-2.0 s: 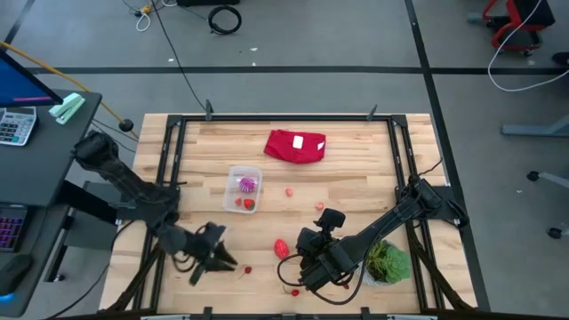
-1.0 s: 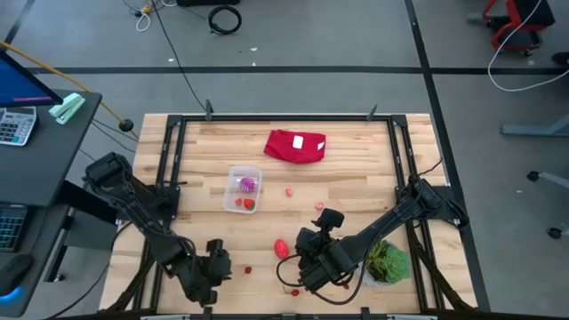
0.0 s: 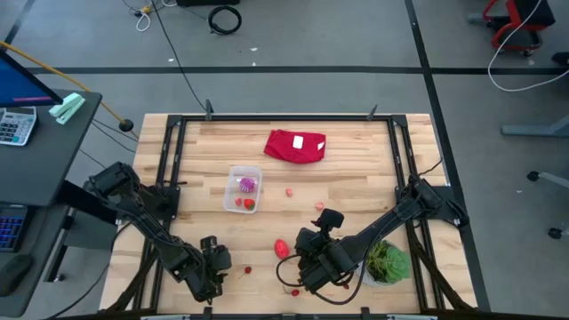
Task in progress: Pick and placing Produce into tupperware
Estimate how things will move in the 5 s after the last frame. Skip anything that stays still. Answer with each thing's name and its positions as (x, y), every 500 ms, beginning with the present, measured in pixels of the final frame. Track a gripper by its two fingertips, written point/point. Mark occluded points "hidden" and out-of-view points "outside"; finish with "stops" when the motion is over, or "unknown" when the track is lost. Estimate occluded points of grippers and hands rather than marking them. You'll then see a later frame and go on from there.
robot's left gripper: (225, 262)/(227, 274) (226, 268)/(226, 269) (243, 243)/(243, 243) (240, 194)/(240, 194) (249, 192)/(249, 192) (268, 191)/(268, 191) (240, 168)/(240, 168) (236, 184)/(236, 185) (234, 188)/(234, 188) (234, 187)/(235, 187) (243, 188)/(243, 188)

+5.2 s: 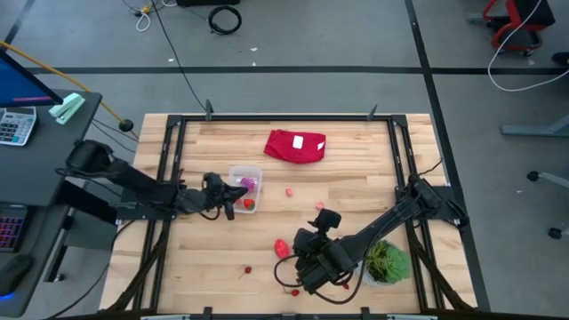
robot's left gripper: (248, 189)/(248, 189) (248, 190)/(249, 192) (248, 184)/(250, 187) (237, 171)/(238, 174) (230, 165)/(231, 169) stops
robot's right gripper: (301, 236)/(309, 221) (301, 236)/(309, 220) (294, 225)/(302, 210) (278, 209)/(284, 198) (281, 193)/(288, 184) (283, 196)/(290, 186) (287, 195)/(294, 186) (286, 196)/(290, 192) (264, 193)/(266, 190) (242, 191)/(244, 187) (243, 190)/(245, 186)

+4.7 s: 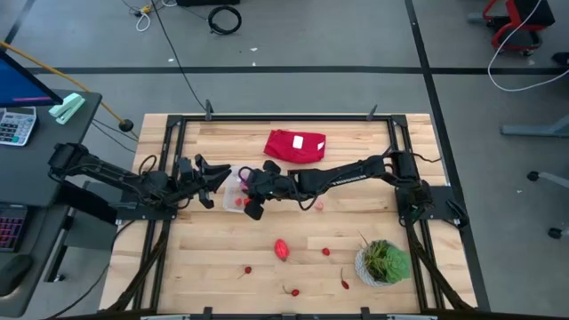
small pink berry: (319, 206) (319, 206) (319, 206) (319, 206) (319, 206) hidden hidden hidden hidden (258, 187) (245, 193)
robot's right gripper: (243, 191)/(245, 187) (242, 190)/(244, 186) (242, 192)/(243, 189) (242, 200)/(243, 194) (269, 206)/(271, 200) (315, 220)/(318, 214) (319, 211)/(323, 205) (313, 204)/(317, 199) (297, 199)/(298, 197) (261, 185)/(262, 183) (242, 200)/(243, 197)

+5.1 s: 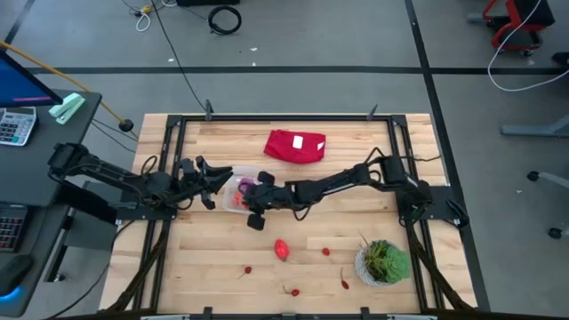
dark red cherry: (248, 269) (248, 269) (248, 269) (248, 269) (248, 269) (248, 269) (248, 269) (248, 269) (249, 270) (250, 271) (255, 258)
robot's left gripper: (232, 168)/(233, 172) (232, 169)/(233, 173) (229, 188)/(228, 194) (234, 251)/(233, 255) (233, 270)/(233, 272) (235, 273)/(236, 281) (238, 272)/(238, 282) (243, 270)/(244, 280) (248, 265)/(249, 274) (248, 267)/(248, 272) (253, 267)/(253, 269)
robot's right gripper: (242, 202)/(243, 198) (247, 198)/(249, 190) (293, 193)/(296, 186) (304, 213)/(307, 205) (306, 221)/(309, 212) stops

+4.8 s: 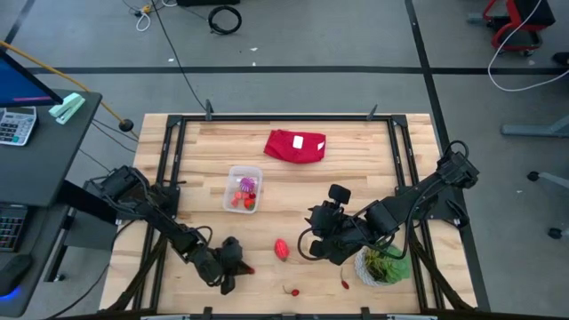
dark red cherry: (252, 271) (260, 238) (239, 198) (235, 194) (238, 193) hidden hidden hidden hidden hidden hidden
robot's left gripper: (250, 270)/(250, 272) (258, 239)/(258, 239) (230, 190)/(231, 190) (232, 193)/(234, 195) (243, 192)/(245, 195) (257, 189)/(259, 192) stops
robot's right gripper: (306, 218)/(309, 210) (306, 218)/(309, 210) (306, 218)/(309, 210) (306, 218)/(309, 210) (307, 225)/(310, 216) (328, 243)/(331, 236) (323, 254)/(327, 246) (325, 256)/(329, 248) (325, 253)/(328, 246) (318, 238)/(321, 233) (284, 202)/(286, 197)

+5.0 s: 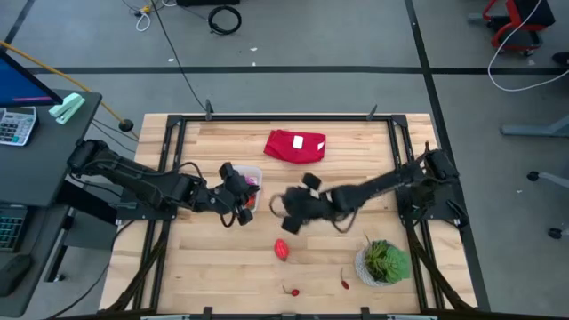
small red berry: hidden (261, 192) (240, 191) hidden (237, 201) stops
robot's left gripper: (259, 186)/(260, 188) (240, 131)/(241, 132) (208, 106)/(208, 106) (204, 113)/(204, 114) (210, 123)/(211, 123) (219, 133)/(220, 134) (230, 139)/(230, 139) stops
robot's right gripper: (284, 202)/(286, 197) (260, 195)/(262, 189) (240, 195)/(242, 189) (239, 197)/(241, 188) (282, 226)/(284, 217) (333, 283)/(336, 273) (338, 269)/(343, 262) (341, 277)/(347, 270) (340, 278)/(346, 272) (340, 275)/(343, 271) (327, 257)/(327, 257)

